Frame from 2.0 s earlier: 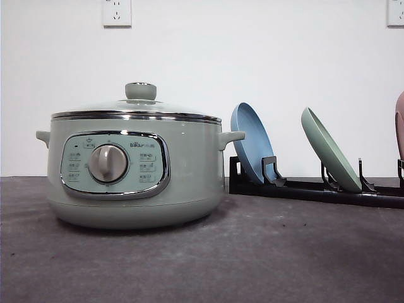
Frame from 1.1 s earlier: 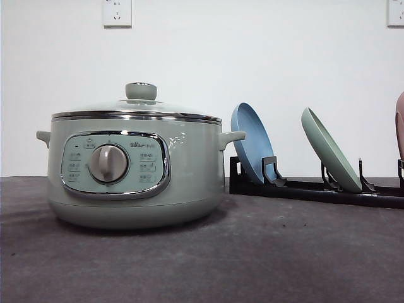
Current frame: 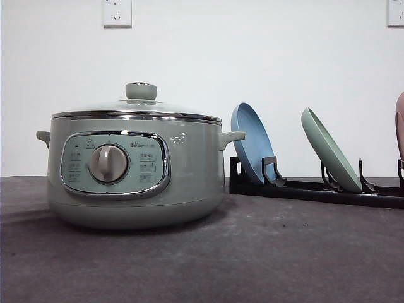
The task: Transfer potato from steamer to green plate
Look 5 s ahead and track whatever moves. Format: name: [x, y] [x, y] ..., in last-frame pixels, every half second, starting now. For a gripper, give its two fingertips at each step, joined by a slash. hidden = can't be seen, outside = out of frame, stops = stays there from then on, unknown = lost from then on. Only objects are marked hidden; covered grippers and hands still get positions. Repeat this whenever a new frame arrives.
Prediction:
green plate: [331, 150] [331, 150] [331, 150] [331, 150] [331, 150] [331, 150] [331, 150] [328, 134] [319, 95] [370, 18] [375, 25]
right gripper: outside outside outside outside [302, 46]/[349, 70] [287, 97]/[326, 112] [294, 107]/[317, 113] [298, 96]/[311, 95] [295, 56]/[308, 51] outside outside

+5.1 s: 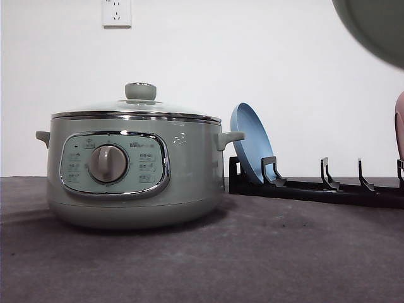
green plate: [375, 29] [362, 121] [349, 203] [342, 237] [340, 251] stops
left gripper: outside outside outside outside outside outside outside [64, 11]/[119, 0] [95, 56]/[147, 36] [117, 98]/[164, 91] [125, 98]/[157, 95]
right gripper: outside [365, 87]/[375, 83] [329, 196]/[340, 187] [298, 190]/[325, 187] [252, 69]/[317, 88] outside outside outside outside outside outside

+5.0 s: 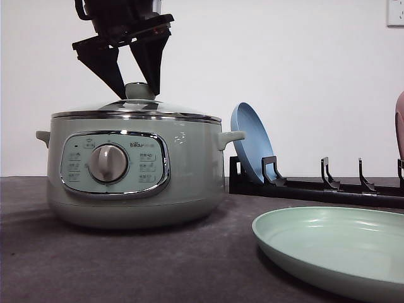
glass steamer lid: [137, 108] [137, 108] [135, 84] [134, 59] [92, 65] [32, 70] [20, 71] stops
left gripper: [124, 98]/[157, 95] [129, 98]/[154, 94] [126, 67]/[151, 64] [122, 37]/[150, 36] [83, 45]/[109, 44] [18, 51]/[47, 51] [4, 52]/[35, 52] stops
right gripper: outside outside outside outside outside outside outside [154, 18]/[202, 46] [126, 99]/[167, 109] [125, 139]/[166, 148] [124, 164]/[151, 169]

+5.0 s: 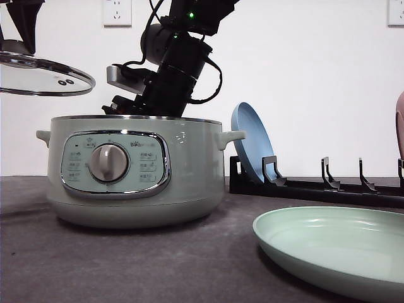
orange-brown potato: hidden hidden [175, 17] hidden hidden [370, 156] [368, 185] [367, 214] [366, 232] stops
right gripper: [124, 165]/[150, 170] [131, 153]/[146, 156] [157, 20]/[182, 18] outside outside [351, 163]/[375, 156] [344, 187]/[374, 180] [338, 212]/[373, 204] [334, 227]/[372, 218] outside outside

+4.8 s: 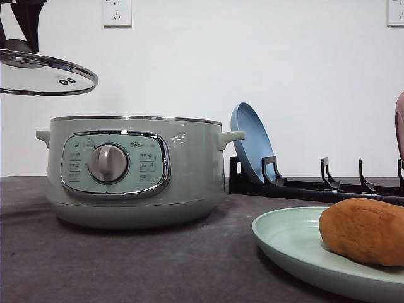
glass steamer lid: [21, 71] [33, 70] [89, 64] [133, 74] [132, 91] [132, 99] [135, 102] [139, 106] stops
left gripper: [5, 52]/[36, 52] [18, 48]/[48, 49] [74, 38]/[104, 37] [117, 48]/[148, 47] [121, 68]/[151, 68] [123, 78]/[151, 79] [126, 84]/[155, 84] [129, 95]/[156, 92] [130, 98]/[156, 95] [128, 98]/[157, 95] outside

